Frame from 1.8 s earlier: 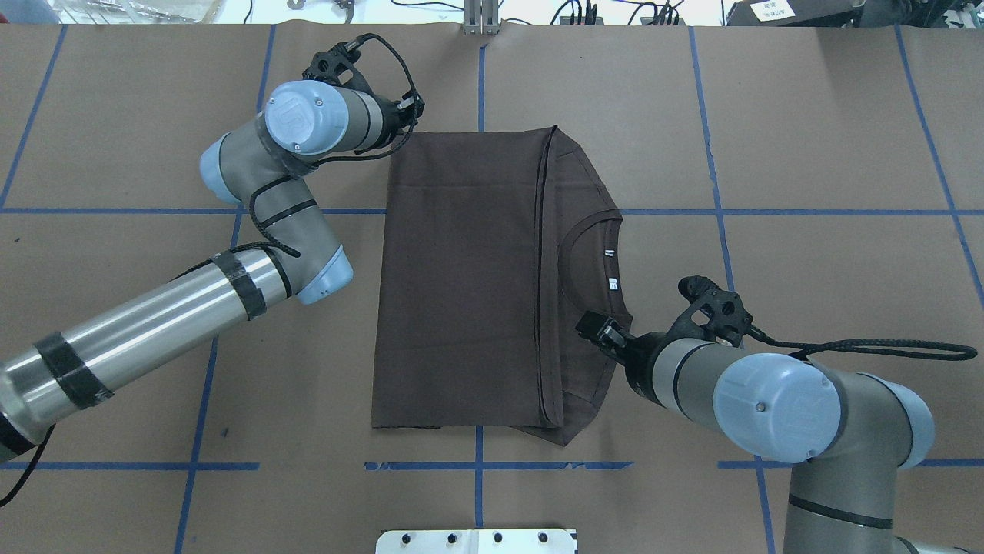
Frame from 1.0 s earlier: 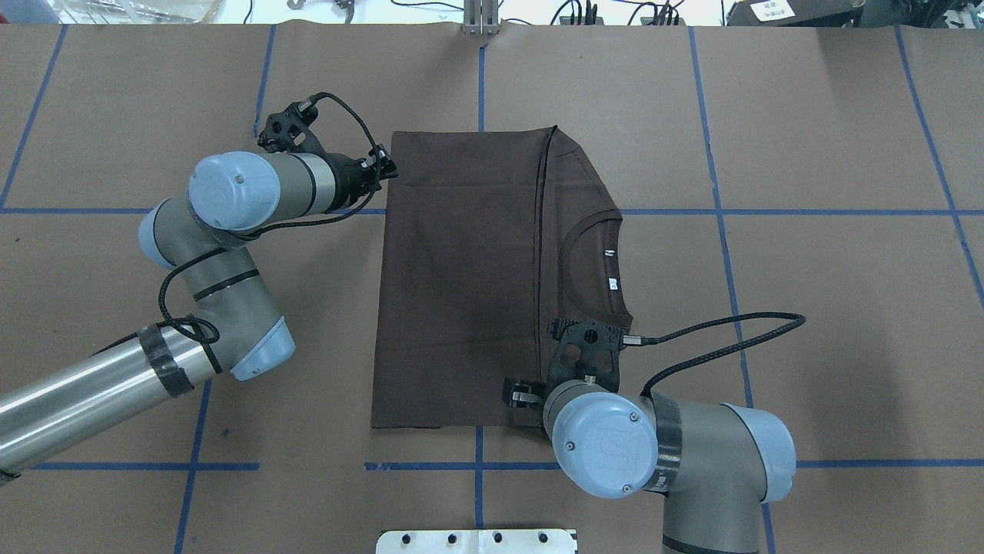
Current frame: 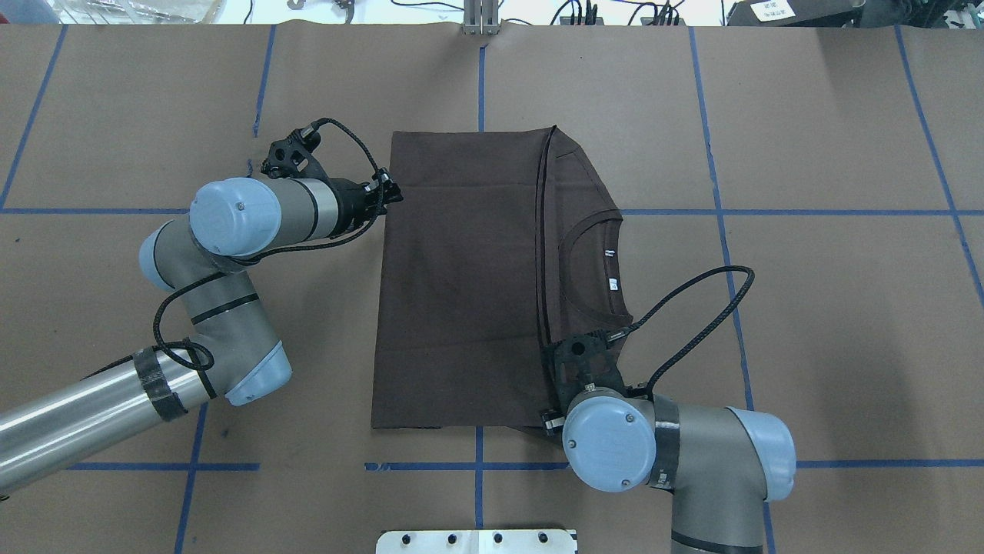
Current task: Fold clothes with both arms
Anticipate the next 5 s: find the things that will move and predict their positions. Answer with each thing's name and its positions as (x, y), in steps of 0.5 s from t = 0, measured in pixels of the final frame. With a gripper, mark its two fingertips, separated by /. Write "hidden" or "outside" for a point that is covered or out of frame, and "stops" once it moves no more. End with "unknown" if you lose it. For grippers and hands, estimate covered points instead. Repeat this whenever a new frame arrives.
robot's right gripper: (566, 412)/(623, 396) (627, 409)/(686, 392) (559, 397)/(618, 411) (538, 392)/(587, 427) (558, 396)/(593, 422) (566, 398)/(601, 423) (568, 399)/(603, 424) (570, 401)/(602, 424) (569, 402)/(598, 423) (579, 410)/(586, 415) (585, 412)/(586, 413)

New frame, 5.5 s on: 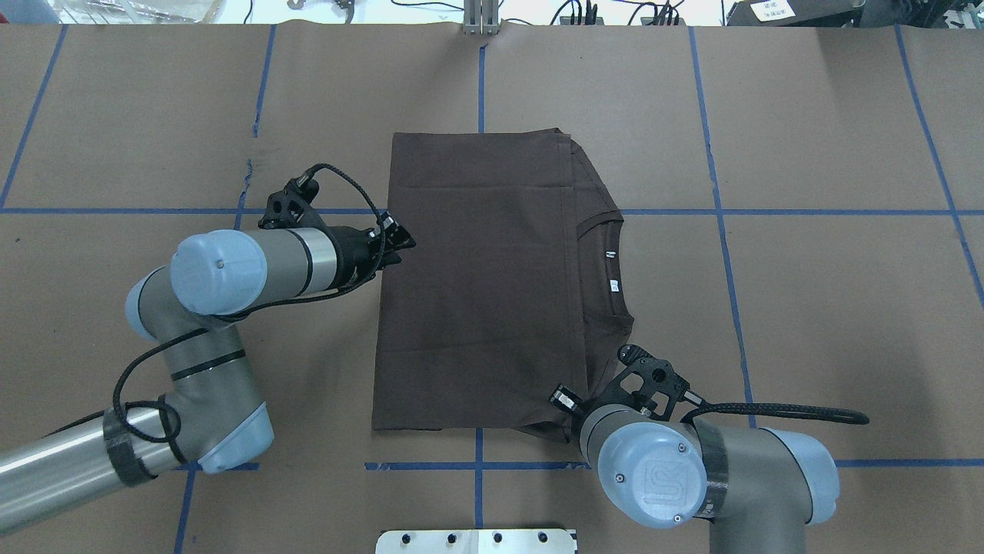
dark brown T-shirt: (495, 283) (495, 283) (495, 283) (495, 283) (495, 283) (495, 283) (496, 284) (496, 286) (495, 289) (499, 261) (501, 253)
robot's left gripper: (399, 255)/(412, 241) (377, 346)/(392, 329) (368, 399)/(386, 381) (370, 422)/(389, 404) (370, 430)/(389, 413) (377, 429)/(388, 419) (391, 420)/(391, 419) (395, 428)/(396, 427) (400, 400)/(401, 399) (402, 295)/(403, 294) (400, 224)/(401, 224)
robot's right gripper: (585, 412)/(586, 412) (586, 411)/(587, 412) (587, 411)/(588, 412) (586, 411)/(587, 412) (586, 411)/(587, 412) (585, 411)/(586, 412) (584, 411)/(585, 411) (587, 419)/(588, 420) (592, 375)/(593, 376) (579, 279)/(580, 280) (567, 224)/(568, 225)

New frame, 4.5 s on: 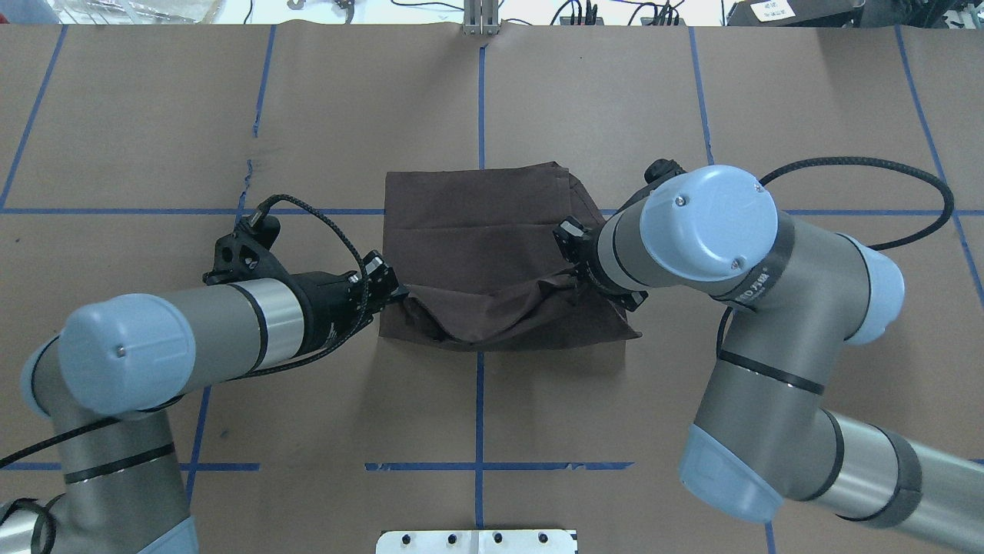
dark brown T-shirt: (500, 259) (501, 252) (500, 233) (505, 228) stops
robot's left gripper: (403, 288)/(404, 287) (400, 219)/(401, 219) (354, 132)/(372, 114) (316, 139)/(355, 104) (219, 161)/(268, 151) outside outside outside outside outside outside
robot's right gripper: (579, 273)/(580, 274) (565, 219)/(566, 220) (576, 119)/(584, 125) (605, 81)/(647, 109) (728, 87)/(780, 101) (936, 67)/outside outside outside outside outside outside

